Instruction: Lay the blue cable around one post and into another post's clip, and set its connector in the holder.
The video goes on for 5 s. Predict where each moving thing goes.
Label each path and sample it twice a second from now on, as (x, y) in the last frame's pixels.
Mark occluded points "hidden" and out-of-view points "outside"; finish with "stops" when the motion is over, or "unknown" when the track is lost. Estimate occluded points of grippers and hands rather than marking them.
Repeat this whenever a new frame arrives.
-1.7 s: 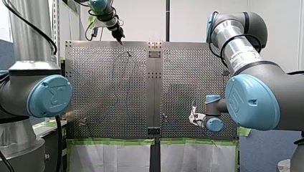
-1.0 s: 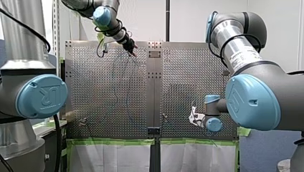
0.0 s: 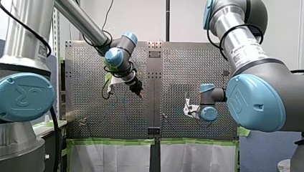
blue cable: (147, 128) (146, 127) (145, 125) (145, 124) (145, 122) (144, 122) (143, 122) (142, 122) (142, 121) (141, 120) (140, 115)
robot's left gripper: (141, 90) (135, 110) (133, 118) (137, 116) (143, 115) (146, 110) (147, 108) (149, 110) (150, 103) (149, 102) (147, 102)
robot's right gripper: (198, 111) (194, 102) (191, 102) (189, 94) (188, 94) (184, 94) (181, 93) (179, 92) stops

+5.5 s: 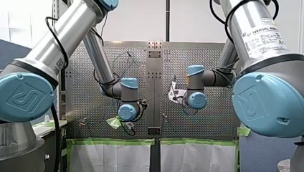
blue cable: (140, 108) (143, 114) (145, 115) (146, 118) (147, 122) (148, 122) (148, 123) (149, 123) (149, 124) (147, 128) (145, 126)
robot's left gripper: (144, 104) (143, 115) (144, 114) (146, 120) (148, 124) (148, 121) (149, 119) (148, 123) (148, 124) (147, 134) (147, 134)
robot's right gripper: (183, 96) (190, 109) (191, 118) (192, 122) (193, 120) (193, 125) (194, 127) (195, 124) (196, 125) (189, 119) (181, 106)

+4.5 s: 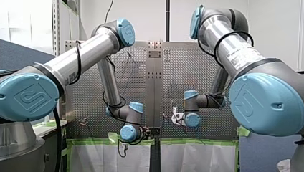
blue cable: (147, 128) (145, 126) (145, 123) (145, 121) (145, 120) (145, 119) (146, 121) (147, 123) (148, 125) stops
robot's left gripper: (147, 134) (147, 134) (148, 128) (152, 121) (149, 120) (150, 120) (153, 119) (152, 124) stops
robot's right gripper: (189, 119) (181, 106) (181, 106) (178, 108) (177, 108) (175, 108) (176, 108) (180, 109) (184, 120) (190, 120) (199, 120)

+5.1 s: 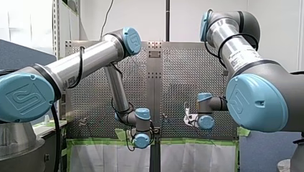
robot's left gripper: (151, 125) (153, 124) (157, 124) (157, 121) (154, 125) (154, 126) (153, 123) (154, 120) stops
robot's right gripper: (200, 120) (202, 118) (206, 119) stops

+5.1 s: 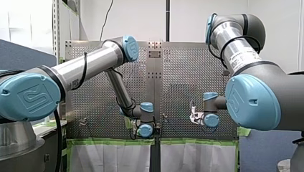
robot's left gripper: (153, 119) (153, 118) (152, 118) (152, 117) (154, 121) (153, 122) (155, 124) (155, 123) (159, 120) stops
robot's right gripper: (206, 117) (207, 116) (210, 115) (212, 114) (211, 115) (211, 116) stops

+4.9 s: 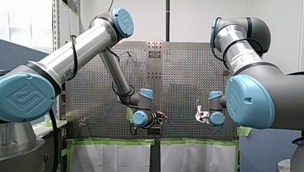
robot's left gripper: (160, 119) (160, 119) (160, 118) (160, 119) (160, 119) (160, 119) (156, 115) (151, 114) (143, 103) (132, 88) (128, 74)

